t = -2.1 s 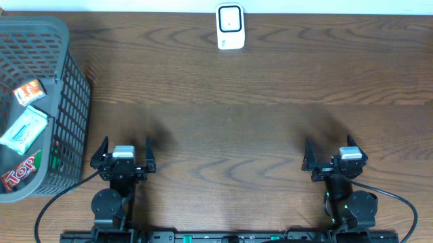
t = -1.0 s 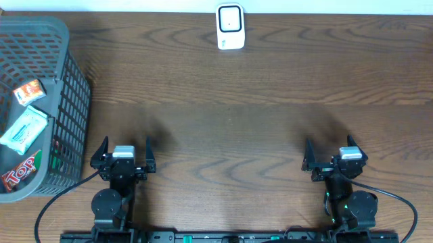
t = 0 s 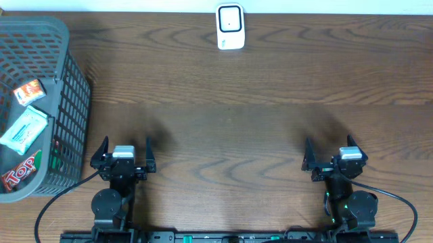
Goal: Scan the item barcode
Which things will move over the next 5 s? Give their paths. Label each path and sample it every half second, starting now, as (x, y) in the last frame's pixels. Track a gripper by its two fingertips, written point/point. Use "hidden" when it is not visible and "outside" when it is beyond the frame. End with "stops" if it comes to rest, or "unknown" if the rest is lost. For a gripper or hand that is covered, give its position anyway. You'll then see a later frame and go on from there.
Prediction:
robot's left gripper: (109, 138)/(147, 139) (111, 139)/(148, 139) (116, 148)/(151, 147) (136, 155)/(168, 159) (126, 154)/(162, 157) (131, 146)/(165, 148) (129, 144)/(164, 145) (117, 139)/(155, 137) (108, 136)/(147, 132) (96, 129)/(138, 124) (71, 115)/(115, 103)

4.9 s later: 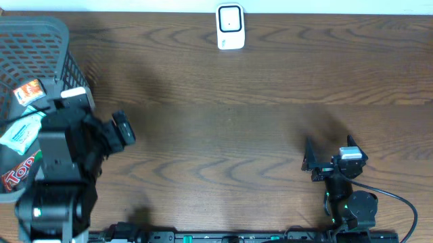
green-lidded jar: (47, 161) (47, 161) (47, 161) (47, 161) (47, 161) (47, 161) (47, 161) (47, 161) (47, 161) (35, 139) (20, 112)
robot's left gripper: (77, 121)/(120, 110) (8, 120)/(46, 89) (6, 145)/(26, 106) (12, 142)/(31, 105) (19, 148)/(31, 110) (28, 165)/(39, 131) (37, 169)/(49, 137) (41, 181)/(52, 149) (51, 183)/(61, 152) (55, 179)/(63, 153) (45, 170)/(52, 148)

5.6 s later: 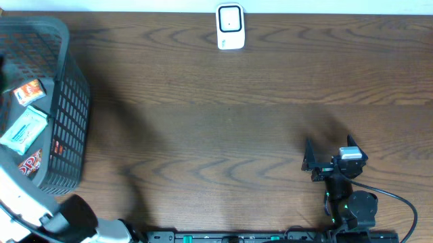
green-lidded jar: (1, 80) (115, 71) (186, 102) (214, 114) stops
robot's left gripper: (7, 86)/(13, 56) (152, 79)/(172, 60) (205, 115)/(213, 96) (217, 126)/(223, 101) (196, 106)/(214, 74) (10, 87)/(25, 41) outside/(1, 95) (9, 145)/(15, 110) (19, 159)/(26, 128) (21, 139)/(22, 138) outside

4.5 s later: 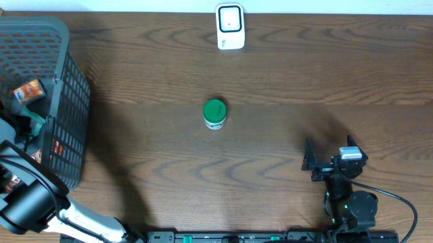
light teal wipes pack: (22, 128) hidden (138, 38) (253, 104) (259, 119) stops
robot's left gripper: (21, 139)/(22, 138) outside (146, 52)/(147, 50) (258, 108)/(260, 108) (243, 106)/(275, 104) (57, 41)/(105, 17) outside (22, 163)/(23, 130) (40, 165)/(38, 139) (41, 163)/(36, 138) (47, 157)/(44, 140)

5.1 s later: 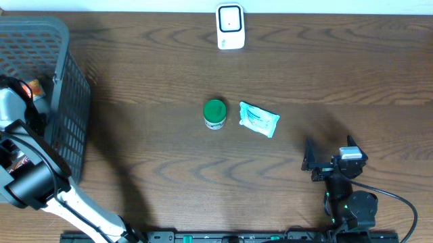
red Top candy bar: (27, 163) (27, 163) (26, 166) (4, 101) hidden (177, 122) (183, 129) stops
robot's left gripper: (47, 158)/(45, 141) (49, 155)/(49, 149) (46, 153)/(46, 152) (10, 72)/(10, 69) (171, 101)/(173, 101) (185, 135)/(187, 134) (160, 98)/(196, 88) outside/(18, 59) outside/(0, 75) (11, 108)/(23, 78) (19, 110)/(30, 82)

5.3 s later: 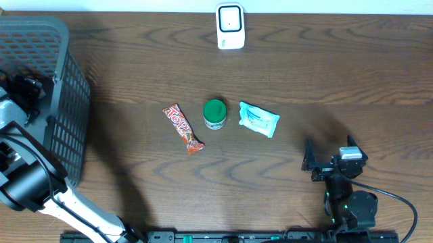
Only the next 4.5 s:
small orange packet: (29, 92) (32, 99) hidden hidden (283, 134) (286, 144) stops
robot's left gripper: (22, 111)/(32, 85) (32, 101)/(32, 100) outside (85, 54)/(86, 53) (257, 88)/(259, 88) (280, 116)/(281, 116) (238, 58)/(274, 65) (46, 38)/(108, 21) outside/(66, 56) outside/(68, 56)
robot's right gripper: (308, 139)/(346, 136) (308, 139)/(346, 136) (308, 139)/(346, 136) (308, 139)/(346, 136) (308, 139)/(346, 136) (308, 139)/(346, 136) (308, 139)/(346, 136) (293, 155)/(326, 147) (295, 150)/(330, 143) (309, 153)/(309, 153)

